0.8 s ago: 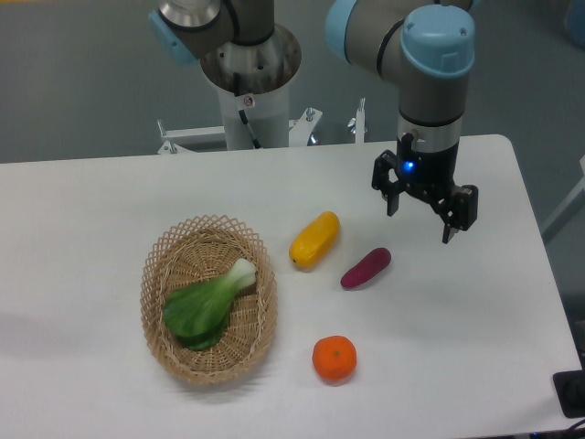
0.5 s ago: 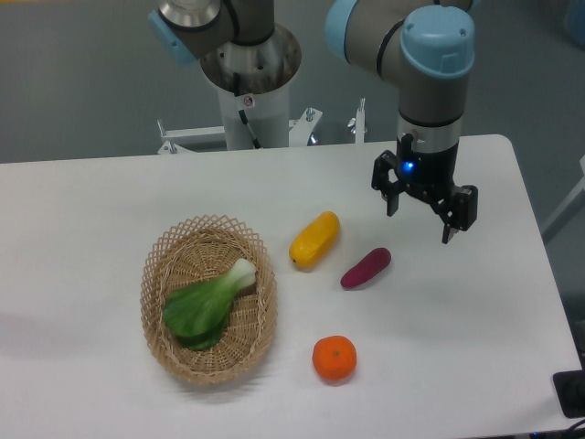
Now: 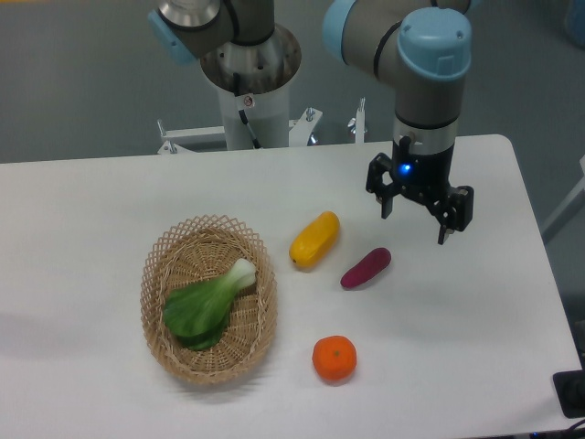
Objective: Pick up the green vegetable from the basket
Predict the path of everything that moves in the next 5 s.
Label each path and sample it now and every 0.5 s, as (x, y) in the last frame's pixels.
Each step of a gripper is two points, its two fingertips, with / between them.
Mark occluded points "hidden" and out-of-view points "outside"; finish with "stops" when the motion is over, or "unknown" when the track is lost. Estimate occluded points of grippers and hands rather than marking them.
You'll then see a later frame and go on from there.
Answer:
green bok choy: (205, 306) (205, 306) (205, 306) (205, 306) (205, 306) (205, 306) (204, 306) (204, 307) (209, 310) (229, 310) (280, 301)
gripper: (442, 239)/(389, 215) (400, 251)/(347, 231) (325, 276)/(274, 260) (252, 281)/(212, 255) (242, 288)/(205, 261) (244, 292)/(207, 265) (245, 294)/(210, 268) (236, 290)/(221, 279) (235, 292)/(223, 283) (256, 290)/(243, 281) (304, 280)/(289, 271)

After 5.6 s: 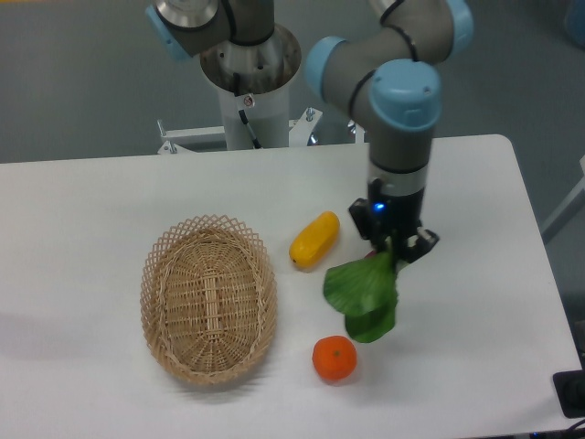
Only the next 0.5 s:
green bok choy: (367, 290) (391, 285)
gripper: (398, 268)/(381, 260) (429, 258)/(412, 250)

